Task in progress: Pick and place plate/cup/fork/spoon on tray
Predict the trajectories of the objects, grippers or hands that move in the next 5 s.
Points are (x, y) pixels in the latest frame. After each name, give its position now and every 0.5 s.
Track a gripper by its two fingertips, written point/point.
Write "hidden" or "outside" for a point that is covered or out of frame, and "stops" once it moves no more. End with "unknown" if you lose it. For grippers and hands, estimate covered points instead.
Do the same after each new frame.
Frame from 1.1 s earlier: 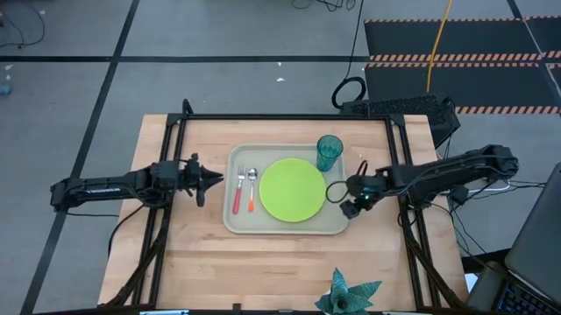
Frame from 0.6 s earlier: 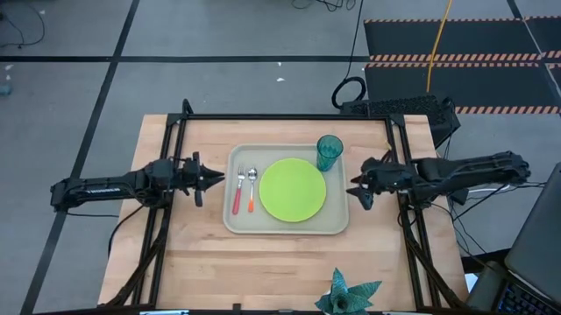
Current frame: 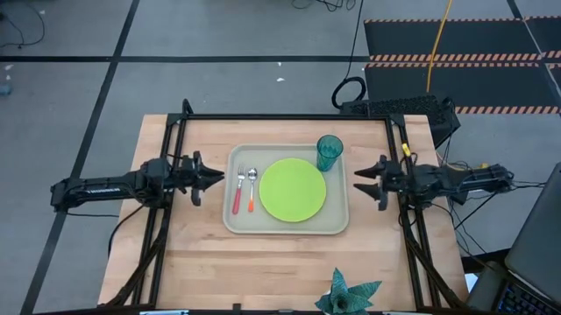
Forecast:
robot's right gripper: (352, 185)/(353, 175) (359, 193)/(356, 180) (354, 194)/(352, 181) (353, 193)/(352, 181) (350, 190)/(350, 179) (350, 191)/(350, 179) (350, 191)/(349, 180) (349, 187)/(349, 186) stops

